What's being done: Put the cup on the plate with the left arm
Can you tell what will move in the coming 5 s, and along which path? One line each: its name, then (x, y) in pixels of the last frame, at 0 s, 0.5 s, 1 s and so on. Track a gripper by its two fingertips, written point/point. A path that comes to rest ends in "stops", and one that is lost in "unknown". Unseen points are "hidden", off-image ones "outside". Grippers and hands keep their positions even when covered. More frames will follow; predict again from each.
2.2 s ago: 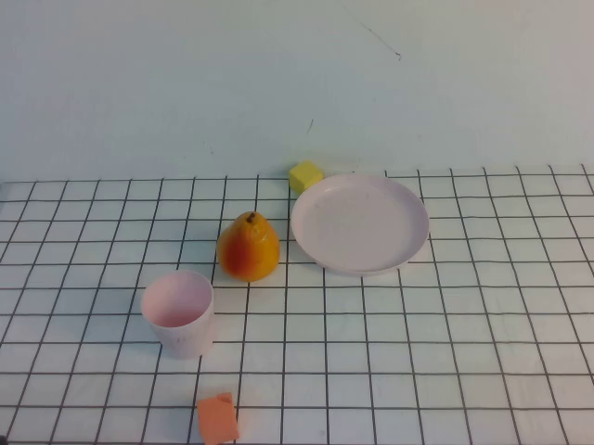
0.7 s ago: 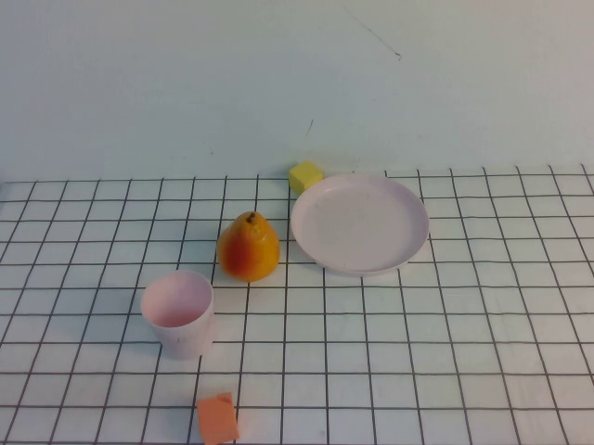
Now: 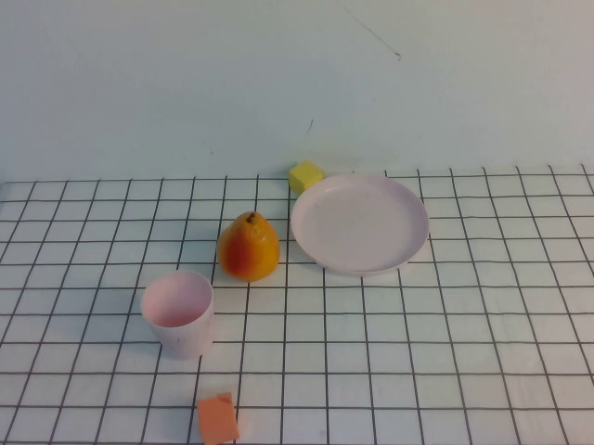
pink cup: (179, 314) (179, 314) (179, 314) (179, 314) (182, 317) (240, 268) (327, 192) (332, 199) (324, 210) stops
robot's left gripper: outside outside (50, 318)/(51, 318) (82, 279)/(137, 274) (122, 301)/(165, 297) (201, 285)/(203, 285) (315, 181)/(316, 181) (312, 198)/(313, 198) (296, 178)/(325, 186) outside outside

